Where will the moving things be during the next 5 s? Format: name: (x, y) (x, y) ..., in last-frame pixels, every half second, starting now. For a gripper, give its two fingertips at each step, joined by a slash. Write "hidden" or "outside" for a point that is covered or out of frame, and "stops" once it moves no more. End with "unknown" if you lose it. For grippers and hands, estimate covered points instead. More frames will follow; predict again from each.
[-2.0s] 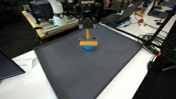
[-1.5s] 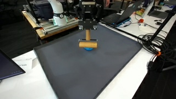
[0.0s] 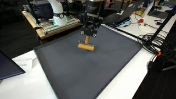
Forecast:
wooden roller: (87, 44) (84, 46) (84, 48) (85, 50) (86, 52) (86, 53) (86, 54) (87, 51) (88, 45) (91, 40) (95, 36)
gripper: (85, 32)/(92, 33) (83, 36)/(89, 38) (82, 39)/(88, 41) (83, 42)/(89, 44) (82, 45)/(88, 47) (80, 47)/(86, 49) (82, 47)/(89, 49) (83, 41)/(91, 42) (86, 35)/(93, 35) (90, 29)/(96, 28) (95, 24)/(100, 23)

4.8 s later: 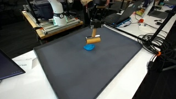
wooden roller: (93, 37) (98, 35) (100, 35) (100, 35) (102, 34) (100, 31) (100, 30) (101, 30) (100, 31) (100, 29) (100, 28)
gripper: (93, 25)/(98, 25) (97, 23)/(101, 22) (100, 23)/(102, 22) (100, 23)/(102, 23) (104, 21)/(105, 21) (103, 19)/(102, 20) (104, 19)/(103, 19) (106, 19)/(103, 19) (107, 21)/(103, 20) (107, 21)/(104, 20) (107, 18)/(104, 16)

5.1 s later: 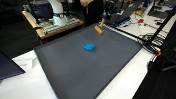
wooden roller: (100, 28) (96, 30) (93, 34) (91, 40) (90, 43) (90, 43) (90, 43) (91, 43) stops
gripper: (107, 18)/(104, 16) (102, 17)/(100, 15) (95, 24)/(93, 21) (93, 30)/(92, 27) (92, 34)/(91, 31) (92, 35)/(91, 31) (93, 34)/(92, 31) (93, 35)/(92, 31) (93, 35)/(92, 31) stops

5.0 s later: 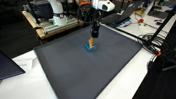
wooden roller: (92, 43) (92, 43) (93, 43) (93, 43) (94, 43) (95, 43) (96, 43) (96, 43) (98, 43) (100, 43) (104, 44)
blue dough: (91, 48) (91, 47) (92, 47) (92, 47) (93, 47) (93, 47) (93, 47) stops
gripper: (94, 35)/(94, 32) (95, 35)/(94, 32) (96, 35)/(95, 32) (96, 35)/(96, 31) (97, 35)/(96, 32) (98, 35)/(97, 32) (99, 35)/(98, 32) (100, 35)/(98, 32) (101, 35)/(99, 32) (102, 35)/(101, 32) (108, 35)/(107, 32)

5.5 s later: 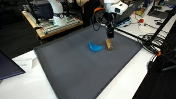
wooden roller: (109, 44) (108, 39) (109, 36) (106, 36) (102, 35) (98, 36) (96, 38) (94, 39) (93, 41) (91, 46) (89, 52)
gripper: (110, 35)/(109, 32) (109, 30)/(109, 26) (110, 26)/(111, 23) (105, 25)/(108, 22) (100, 22)/(106, 19) (97, 22)/(103, 21) (93, 26)/(101, 25) (93, 27)/(100, 26) (89, 32)/(96, 31) (88, 40)/(95, 40) (84, 47)/(91, 48)

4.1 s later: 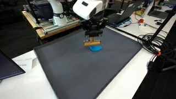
wooden roller: (92, 42) (90, 48) (88, 54) (84, 54) (82, 51) (81, 47) (83, 41) (83, 40) (84, 45) (83, 46) (82, 44)
gripper: (89, 34)/(96, 33) (87, 42)/(94, 42) (82, 48)/(89, 50) (77, 48)/(84, 49) (74, 47)/(81, 48) (70, 42)/(77, 40) (71, 36)/(78, 33) (71, 35)/(78, 32) (74, 40)/(80, 38) (72, 41)/(78, 39) (70, 37)/(75, 35)

